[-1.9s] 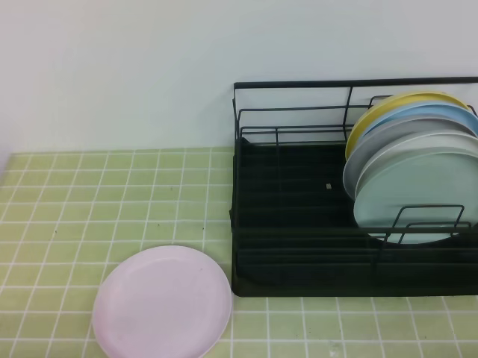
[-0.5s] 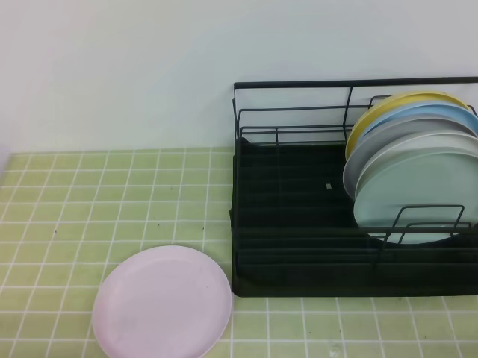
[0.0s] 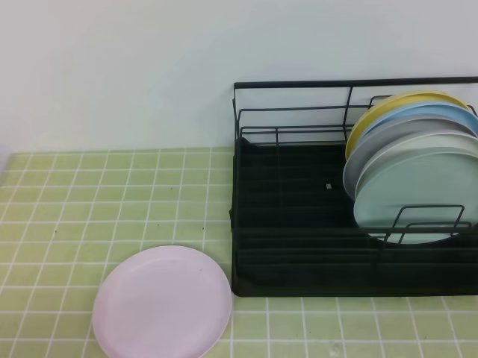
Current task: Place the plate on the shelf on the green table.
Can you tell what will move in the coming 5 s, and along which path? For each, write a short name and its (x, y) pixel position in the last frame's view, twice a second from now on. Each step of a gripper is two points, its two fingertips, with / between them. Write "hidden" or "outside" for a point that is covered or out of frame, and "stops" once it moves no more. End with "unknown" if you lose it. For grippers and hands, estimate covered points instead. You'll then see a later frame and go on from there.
left gripper: outside (10, 336)/(8, 331) (31, 332)/(28, 326) (60, 328)/(56, 318) (72, 322)/(72, 293) (88, 282)/(102, 262) (94, 285)/(113, 261) (107, 293)/(122, 264) (118, 296)/(129, 268) (111, 285)/(124, 255) (104, 273)/(119, 242)

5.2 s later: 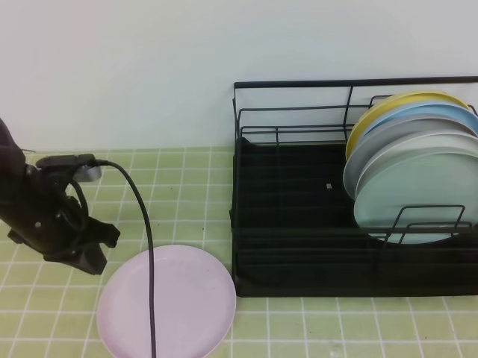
pink plate: (167, 304) (167, 304) (170, 306) (172, 308) (168, 297) (157, 253) (211, 238) (276, 253) (303, 262) stops
left gripper: (102, 269)/(117, 238) (117, 285)/(127, 252) (125, 293)/(135, 259) (122, 293)/(133, 259) (115, 276)/(124, 245) (97, 228)/(105, 203) (143, 208)/(139, 189) (200, 216)/(194, 199) (225, 222)/(217, 204) stops
right gripper: outside outside outside outside outside (477, 337)/(477, 321) (459, 323)/(455, 301) (441, 291)/(423, 268) (437, 258)/(412, 255) (410, 255)/(400, 258) (394, 252)/(395, 258)

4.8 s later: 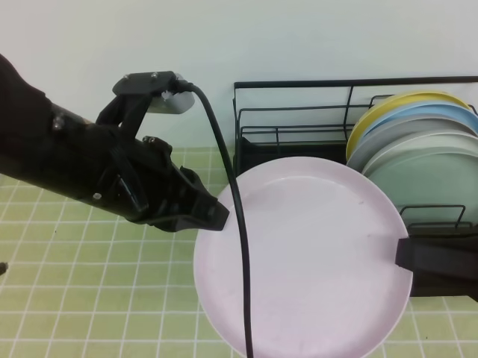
pink plate: (303, 262) (301, 260) (323, 261) (375, 214) (426, 168) (461, 132) (458, 136) (461, 152) (448, 184) (439, 206) (437, 212)
left gripper: (226, 222)/(218, 204) (223, 220)/(214, 204) (273, 221)/(240, 195) (263, 200)/(236, 179) (253, 179)/(232, 163) (227, 167)/(216, 152) (169, 166)/(178, 142) (159, 211)/(164, 183) (160, 221)/(166, 193) (160, 231)/(167, 202) (160, 236)/(169, 206)
right gripper: (397, 252)/(396, 258) (391, 251)/(394, 257) (399, 243)/(403, 249) outside outside outside outside outside outside (449, 172)/(447, 161) (445, 184)/(440, 161)

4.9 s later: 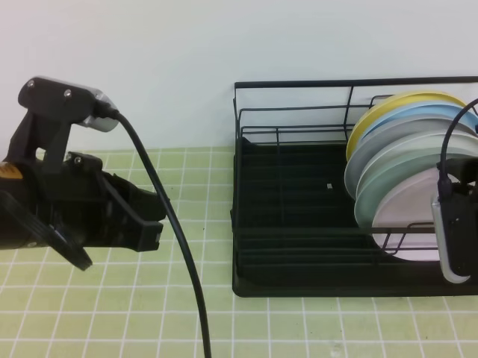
left gripper: (160, 236)/(169, 207) (161, 233)/(170, 203) (165, 231)/(176, 206) (115, 258)/(135, 207) (70, 309)/(76, 277) (55, 327)/(48, 318) (55, 325)/(47, 316) outside outside outside outside
right gripper: (444, 185)/(438, 165) (452, 179)/(448, 146) (443, 172)/(422, 125) outside outside outside outside outside outside outside outside

